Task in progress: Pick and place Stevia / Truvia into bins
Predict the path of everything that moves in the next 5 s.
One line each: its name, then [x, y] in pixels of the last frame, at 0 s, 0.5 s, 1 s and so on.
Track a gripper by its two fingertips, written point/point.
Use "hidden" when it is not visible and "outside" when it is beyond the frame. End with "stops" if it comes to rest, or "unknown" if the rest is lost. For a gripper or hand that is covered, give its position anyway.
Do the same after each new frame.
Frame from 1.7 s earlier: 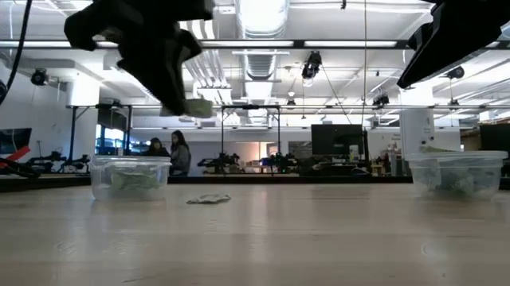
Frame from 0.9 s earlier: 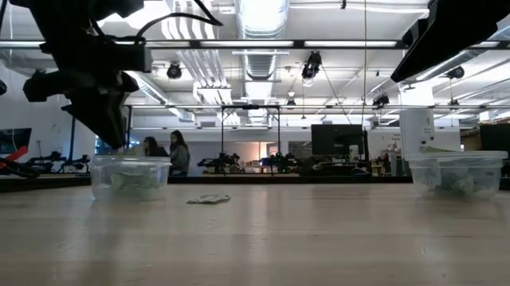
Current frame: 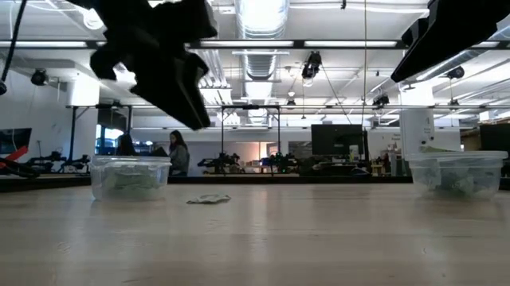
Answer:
robot's left gripper: [205, 123]/[198, 125] [229, 157]/[221, 161] [234, 160]/[227, 163] [222, 177]/[220, 179] [213, 195]/[208, 197] [223, 189]/[200, 192] [208, 185]/[201, 183] [204, 204]/[196, 205] [206, 203]/[191, 207] [219, 202]/[199, 206] [213, 203]/[204, 205]

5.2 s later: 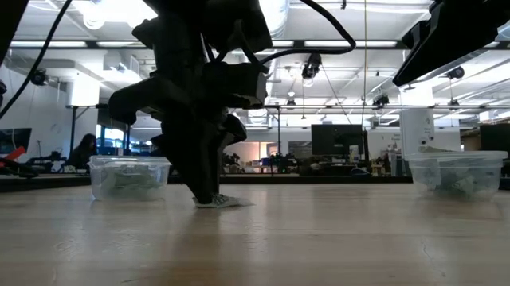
pale green sweetener packet: [221, 202] [216, 187] [201, 138] [160, 143] [141, 149] [137, 157] [134, 165] stops
robot's left gripper: [211, 203]/[207, 204] [208, 190]/[207, 190] [197, 141]/[197, 141] [151, 135]/[151, 135] [131, 150]/[127, 151] [165, 116]/[153, 117] [201, 8]/[198, 9] [165, 2]/[163, 1] [138, 8]/[133, 7] [128, 40]/[122, 38] [128, 55]/[120, 53]
robot's right gripper: [400, 81]/[396, 83] [400, 82]/[397, 83] [401, 84]/[397, 85] [401, 84]/[398, 86] [400, 84]/[397, 85] [369, 49]/[367, 49] [364, 9]/[362, 10] [382, 2]/[380, 4] [391, 17]/[389, 19] [397, 45]/[395, 47] [403, 46]/[400, 48]

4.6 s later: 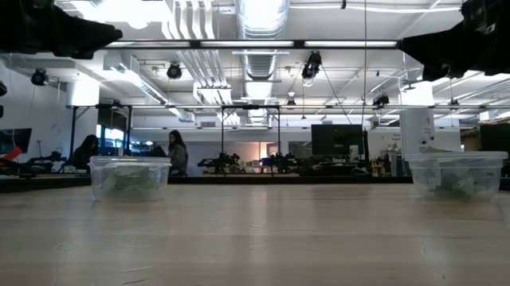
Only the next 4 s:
robot's left gripper: [126, 44]/[120, 42] [129, 65]/[122, 63] [130, 62]/[123, 60] [131, 65]/[123, 63] stops

